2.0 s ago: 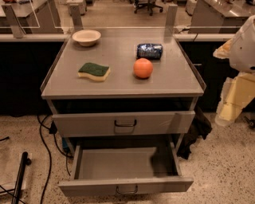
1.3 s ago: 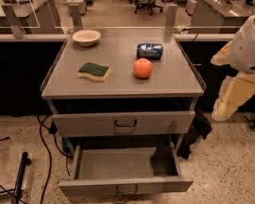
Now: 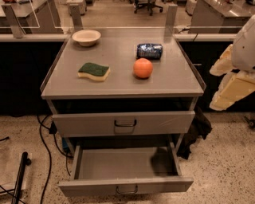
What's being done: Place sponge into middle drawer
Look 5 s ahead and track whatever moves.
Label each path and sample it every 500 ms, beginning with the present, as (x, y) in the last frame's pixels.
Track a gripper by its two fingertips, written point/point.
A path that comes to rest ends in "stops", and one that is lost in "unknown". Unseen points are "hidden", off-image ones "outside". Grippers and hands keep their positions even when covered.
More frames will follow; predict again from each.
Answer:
robot gripper: (214, 108)/(212, 73) (207, 113)/(206, 55) (188, 110)/(193, 49) (166, 103)/(177, 48) (154, 100)/(166, 45) (142, 96)/(152, 43) (128, 91)/(139, 43) (118, 88)/(129, 42) (110, 85)/(122, 42) (105, 84)/(117, 44) (99, 83)/(113, 45)

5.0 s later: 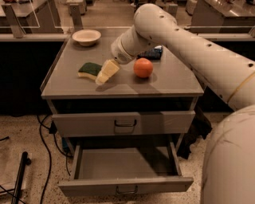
green and yellow sponge: (94, 72) (94, 72) (94, 72) (94, 72) (94, 71) (94, 70) (95, 70) (99, 73) (100, 75) (99, 76) (102, 85)
robot gripper: (99, 83)/(113, 45) (95, 85)/(109, 50) (91, 85)/(105, 54) (89, 83)/(101, 59) (91, 78)/(98, 65) (91, 76)/(98, 63) (92, 76)/(99, 63) (98, 80)/(104, 64) (99, 83)/(104, 65) (99, 84)/(104, 65) (100, 94)/(108, 74)

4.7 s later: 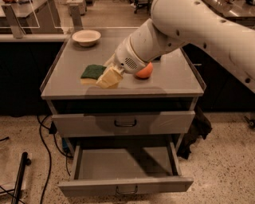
green and yellow sponge: (100, 76) (103, 89) (108, 109) (112, 124) (115, 131) (119, 143) (123, 156) (125, 166) (127, 168) (129, 168) (129, 165)
robot gripper: (99, 84)/(105, 65) (101, 99)/(109, 78) (107, 119)/(115, 98) (111, 133)/(119, 114) (113, 141)/(120, 121) (118, 154)/(123, 133) (123, 167)/(127, 146) (125, 175)/(128, 156) (127, 177)/(129, 159) (129, 177)/(131, 159) (130, 174)/(131, 156)

